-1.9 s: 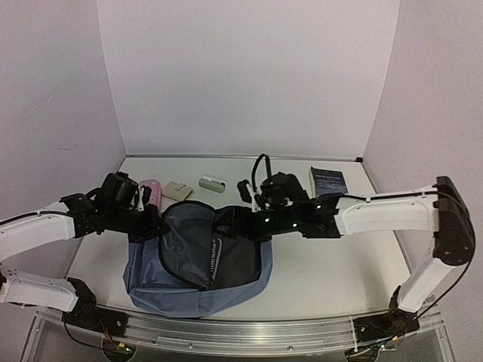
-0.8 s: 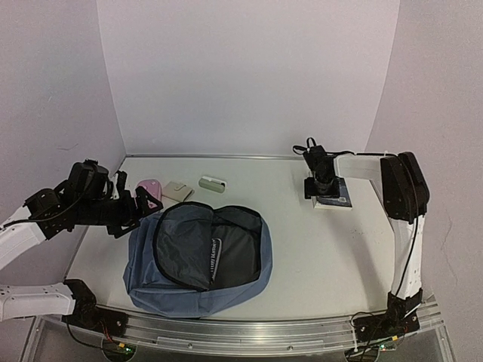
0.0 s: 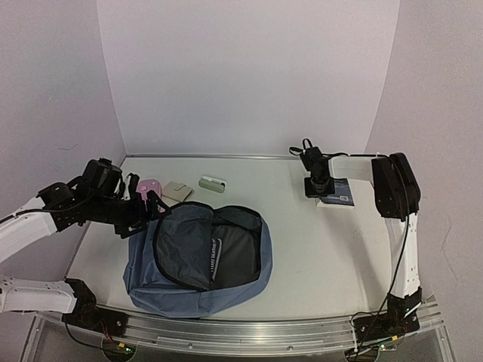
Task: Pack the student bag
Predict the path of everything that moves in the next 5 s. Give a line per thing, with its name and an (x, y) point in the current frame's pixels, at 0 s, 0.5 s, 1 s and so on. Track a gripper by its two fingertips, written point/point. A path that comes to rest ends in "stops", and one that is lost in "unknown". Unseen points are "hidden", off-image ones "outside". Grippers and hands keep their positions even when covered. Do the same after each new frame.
dark blue paperback book: (333, 187) (317, 203) (300, 213) (293, 219) (294, 225) (294, 225) (292, 209) (288, 184) (286, 162) (287, 155) (286, 155)
left gripper: (171, 212)/(148, 228) (222, 196)/(199, 211) (270, 187)/(249, 200) (298, 195)/(275, 209) (302, 198)/(278, 214) (295, 206)/(282, 216) (286, 196)/(280, 201) (279, 171)/(275, 175) (275, 150)/(271, 153) (275, 144)/(271, 148) (273, 145)/(267, 151)
right gripper: (315, 198)/(321, 196) (311, 205)/(316, 206) (308, 208)/(313, 211) (307, 210)/(311, 212) (297, 217)/(302, 221) (296, 211)/(306, 217) (308, 194)/(318, 203) (324, 175)/(329, 186) (333, 162)/(335, 176) (313, 171)/(319, 186) (299, 175)/(306, 187)

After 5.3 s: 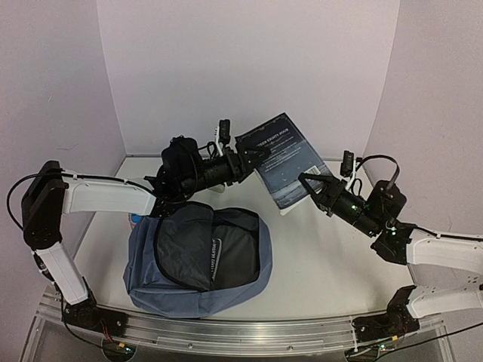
blue backpack: (196, 260) (196, 260) (196, 260) (196, 260) (194, 258) (192, 256) (191, 256) (190, 256) stops
dark blue paperback book: (285, 162) (307, 175) (302, 191) (288, 204) (267, 212) (245, 221) (237, 236) (237, 245) (234, 247) (212, 250) (191, 249)
left gripper: (272, 151)/(263, 159) (207, 174)/(190, 191) (175, 215)/(156, 235) (169, 237)/(158, 247) (164, 225)/(160, 228) (161, 216)/(158, 218) (160, 216)/(157, 218) (155, 214)/(153, 217) (152, 211)/(150, 214) (158, 210)/(156, 213) (164, 210)/(162, 213)
right gripper: (299, 176)/(305, 185) (316, 181)/(321, 187) (314, 192)/(318, 197) (302, 203)/(307, 207) (284, 209)/(288, 213) (265, 218)/(270, 221) (258, 232)/(263, 235) (259, 241)/(264, 243) (255, 243)/(260, 246) (231, 246)/(236, 248) (210, 249)/(217, 250)

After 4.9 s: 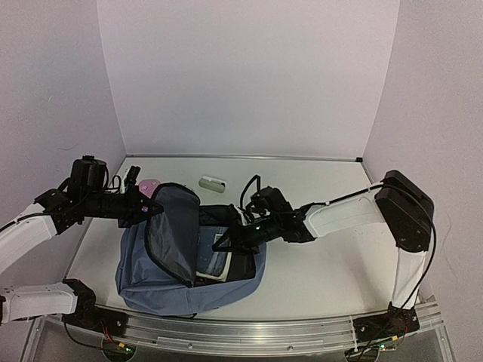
dark blue paperback book: (193, 250) (186, 249) (189, 250) (189, 250) (180, 250) hidden hidden hidden hidden hidden hidden
left gripper: (164, 209)/(162, 212) (164, 214)/(162, 217) (160, 219)/(158, 222) (159, 221)/(156, 223) (157, 223)/(155, 225) (150, 233)/(147, 236) (147, 243)/(135, 256) (142, 209)/(122, 225) (136, 177)/(114, 194) (139, 184)/(122, 199) (141, 192)/(129, 204)
right gripper: (212, 248)/(217, 250) (205, 250)/(215, 252) (212, 237)/(221, 240) (217, 241)/(224, 243) (207, 241)/(214, 244) (194, 247)/(200, 250) (218, 205)/(227, 215) (247, 189)/(256, 202) (270, 184)/(279, 199) (274, 186)/(284, 201) (278, 187)/(288, 202)

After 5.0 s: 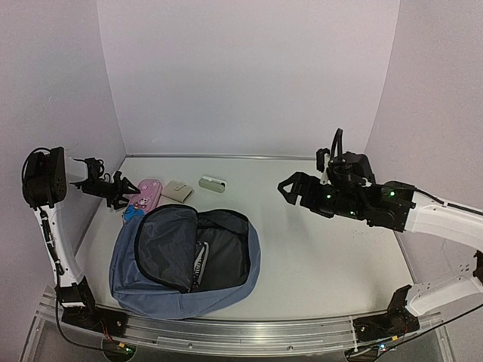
pink pencil case: (143, 203) (145, 199) (148, 183) (170, 174) (200, 210) (228, 246) (236, 233) (253, 203) (254, 208) (249, 215) (237, 216)
left gripper: (141, 192)/(129, 204) (140, 192)/(131, 199) (141, 174)/(133, 181) (163, 163)/(154, 170) (196, 196)/(186, 201) (225, 229)/(215, 232) (221, 219)/(208, 223) (179, 201)/(158, 211) (156, 218)/(138, 231) (157, 217)/(148, 224) (150, 207)/(146, 210)
right gripper: (278, 187)/(288, 202) (275, 192)/(285, 206) (275, 186)/(287, 201) (272, 171)/(291, 187) (261, 189)/(282, 202) (251, 213)/(272, 221) (257, 215)/(272, 220) (272, 195)/(286, 203) (272, 200)/(286, 209) (265, 207)/(278, 216) (252, 208)/(265, 217)

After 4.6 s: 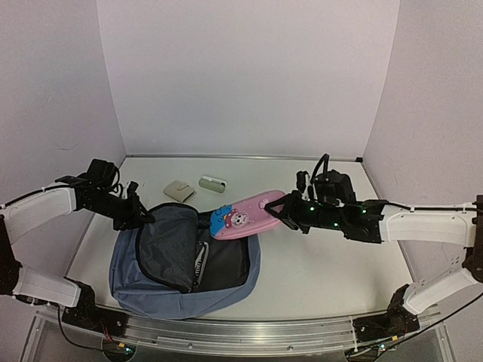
blue backpack: (184, 263) (181, 257) (180, 255) (178, 255) (178, 255) (178, 256) (178, 257) stops
pink pencil case: (249, 215) (233, 217) (206, 218) (188, 223) (191, 227) (183, 228) (191, 228) (192, 228) hidden hidden hidden
left gripper: (155, 219)/(151, 223) (148, 202)/(145, 205) (147, 195)/(144, 198) (149, 195)/(146, 198) (149, 195)/(146, 198) (152, 195)/(149, 198) (165, 197)/(162, 200) (205, 204)/(202, 207) (231, 202)/(214, 209) (221, 205)/(195, 218) (147, 220)/(123, 239)
right gripper: (264, 207)/(278, 216) (247, 209)/(260, 217) (218, 212)/(231, 220) (196, 218)/(208, 227) (205, 221)/(211, 232) (184, 222)/(192, 235) (221, 205)/(228, 223) (268, 204)/(272, 221) (273, 208)/(279, 225) (264, 216)/(271, 231) (239, 228)/(248, 238)

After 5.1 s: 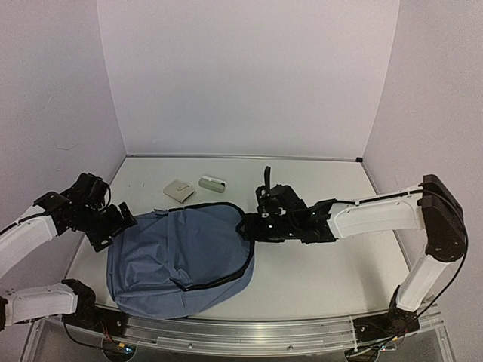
blue backpack: (178, 260) (182, 261) (205, 255) (213, 252) (214, 251) (214, 251) (214, 251) (214, 251) (212, 249) (203, 244) (200, 242)
left gripper: (137, 222)/(113, 242) (139, 236)/(123, 248) (166, 221)/(153, 229) (169, 201)/(151, 214) (155, 228)/(139, 245) (151, 244)/(137, 260) (150, 250)/(137, 261) (149, 252)/(139, 260) (145, 247)/(138, 253) (136, 245)/(130, 250) (163, 235)/(157, 240)
right gripper: (235, 229)/(244, 239) (246, 235)/(251, 243) (270, 238)/(275, 246) (280, 220)/(289, 233) (236, 236)/(249, 251) (192, 261)/(204, 275) (181, 268)/(191, 282) (185, 274)/(191, 284) (216, 277)/(220, 285) (245, 262)/(249, 269) (246, 251)/(251, 264)

